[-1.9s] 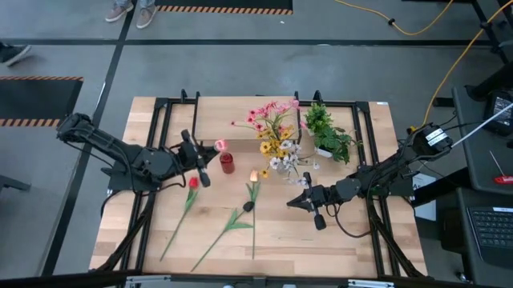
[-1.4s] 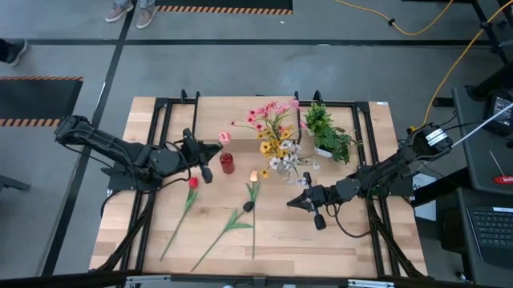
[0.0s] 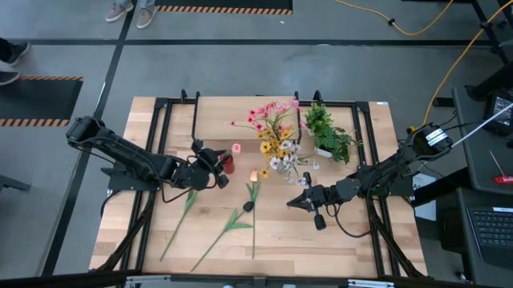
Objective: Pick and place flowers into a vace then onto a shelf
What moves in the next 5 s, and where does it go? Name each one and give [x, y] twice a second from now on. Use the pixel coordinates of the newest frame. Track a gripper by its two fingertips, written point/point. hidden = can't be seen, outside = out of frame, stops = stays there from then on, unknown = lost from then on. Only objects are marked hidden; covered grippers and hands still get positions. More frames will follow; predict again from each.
red tulip: [184, 210] [184, 210] [184, 210] [184, 210] [184, 210] [184, 210] [184, 209] [185, 207] [193, 206] [205, 207] [214, 203]
robot's left gripper: [227, 151]/[231, 155] [227, 155]/[232, 164] [209, 167]/[212, 175] [185, 191]/[190, 197] [183, 200]/[189, 205] [184, 202]/[189, 208] [186, 205]/[190, 209] [189, 208]/[189, 209] [196, 203]/[196, 203] [215, 202]/[215, 202] [227, 202]/[227, 202]

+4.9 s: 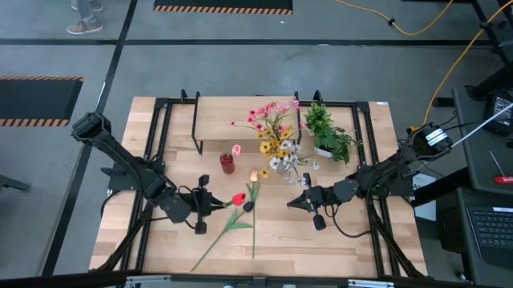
red tulip: [213, 207] [214, 189] [209, 167] [205, 147] [212, 142] [224, 144] [228, 145] stops
robot's left gripper: [227, 206]/[227, 206] [225, 190]/[225, 190] [215, 163]/[215, 163] [212, 149]/[212, 149] [219, 146]/[219, 146] [229, 148]/[229, 148] [232, 148]/[232, 149] [231, 148]/[232, 153] [225, 150]/[228, 160] [222, 162]/[224, 173] [224, 192]/[226, 203]

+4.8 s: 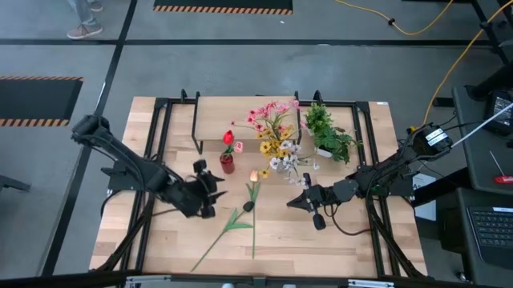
black tulip: [228, 229] [228, 229] [228, 229] [229, 229] [229, 227] [226, 213] [223, 198] [225, 177] [220, 160] [215, 147] [215, 141]
peach tulip: [253, 205] [253, 205] [253, 205] [254, 205] [256, 205] [259, 208] [262, 210] stops
robot's left gripper: [225, 180]/[227, 191] [224, 213]/[226, 223] [226, 222]/[229, 231] [226, 225]/[229, 234] [227, 230]/[227, 231] [217, 219]/[217, 219] [218, 198]/[218, 198] [225, 178]/[225, 178] [222, 159]/[222, 159] [220, 142]/[220, 142] [216, 142]/[216, 142]
robot's right gripper: [287, 205]/[287, 205] [287, 205]/[287, 205] [287, 205]/[287, 205] [289, 209]/[289, 208] [289, 210]/[289, 210] [293, 221]/[293, 221] stops

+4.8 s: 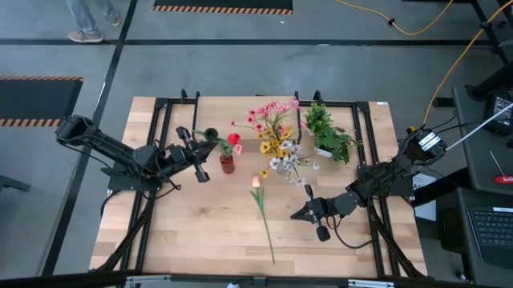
black tulip: [215, 141] [215, 140] [216, 143] [217, 149] [217, 153] stops
robot's left gripper: [218, 141]/[218, 141] [215, 140]/[215, 140] [218, 144]/[219, 146] [219, 144]/[222, 152] [217, 143]/[221, 153] [212, 153]/[216, 164] [208, 187]/[208, 190] [214, 207]/[214, 207] [216, 210]/[216, 210] stops
robot's right gripper: [291, 219]/[291, 218] [290, 216]/[290, 215] [290, 216]/[290, 215] [290, 216]/[290, 215] [290, 214]/[290, 213] [290, 212]/[289, 212] [283, 216]/[283, 215] [273, 221]/[273, 221] [268, 230]/[268, 229] [265, 233]/[269, 225] [264, 227]/[270, 219]

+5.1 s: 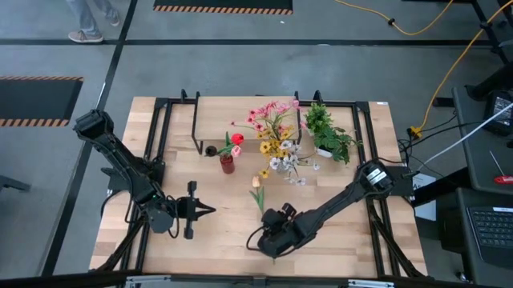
robot's left gripper: [216, 210]/[216, 211] [216, 210]/[216, 211] [216, 210]/[216, 211] [216, 210]/[216, 211] [216, 210]/[216, 211] [216, 213]/[216, 213] [220, 207]/[220, 211] [239, 189]/[240, 201] [258, 193]/[257, 206] [270, 192]/[269, 205] [272, 198]/[271, 207]
robot's right gripper: [263, 228]/[269, 220] [267, 224]/[273, 217] [273, 221]/[276, 217] [277, 220]/[277, 220] [281, 221]/[281, 221] [278, 220]/[278, 219] [275, 218]/[275, 218] [274, 210]/[274, 210] [272, 204]/[272, 204] stops

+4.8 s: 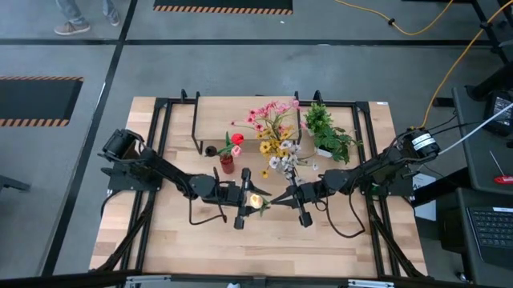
peach tulip: [261, 203] [261, 203] [262, 200] [254, 199] [230, 182] [229, 174] [228, 166] [228, 161] [226, 157] stops
robot's left gripper: [272, 196]/[270, 208] [272, 199]/[271, 206] [272, 203]/[272, 203] [260, 197]/[260, 197] [234, 178]/[234, 178] [226, 169]/[226, 169] [227, 162]/[228, 163] [230, 158]/[230, 158] [227, 155]/[227, 155] stops
robot's right gripper: [272, 203]/[272, 203] [272, 203]/[272, 203] [272, 204]/[272, 203] [271, 202]/[269, 195] [269, 194]/[269, 193] stops

